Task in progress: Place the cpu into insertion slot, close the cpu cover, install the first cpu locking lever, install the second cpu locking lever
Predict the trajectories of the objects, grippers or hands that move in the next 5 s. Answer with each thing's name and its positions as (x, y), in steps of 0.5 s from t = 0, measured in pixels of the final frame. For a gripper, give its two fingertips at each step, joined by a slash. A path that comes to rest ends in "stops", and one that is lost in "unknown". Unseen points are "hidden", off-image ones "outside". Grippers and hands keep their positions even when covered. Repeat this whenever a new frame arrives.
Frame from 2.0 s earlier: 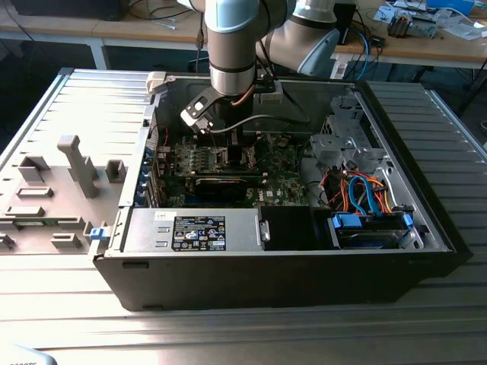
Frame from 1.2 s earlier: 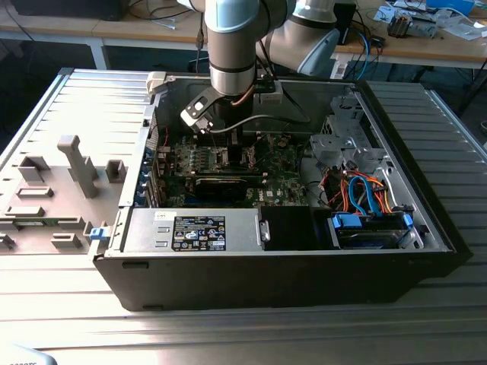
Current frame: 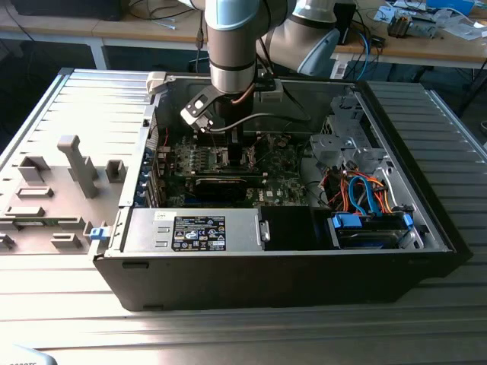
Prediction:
gripper: (235, 165)/(234, 149) (235, 165)/(234, 149) (235, 164)/(234, 147) (235, 163)/(234, 146) (235, 162)/(234, 146) (235, 161)/(234, 145) (235, 160)/(234, 145) (235, 154)/(235, 153) stops

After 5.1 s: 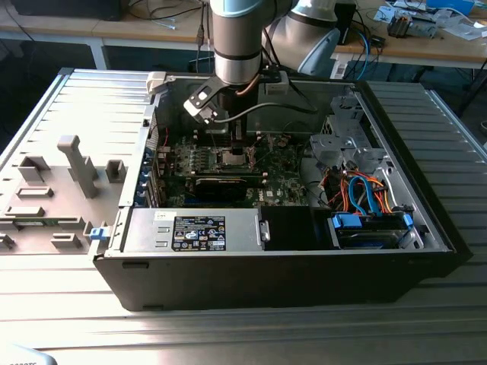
gripper: (237, 154)/(237, 153) (237, 153)/(237, 153) (237, 151)/(237, 151) (238, 149)/(238, 149) (238, 146)/(238, 146) (238, 144)/(238, 144) (238, 143)/(238, 143) (238, 142)/(238, 142) stops

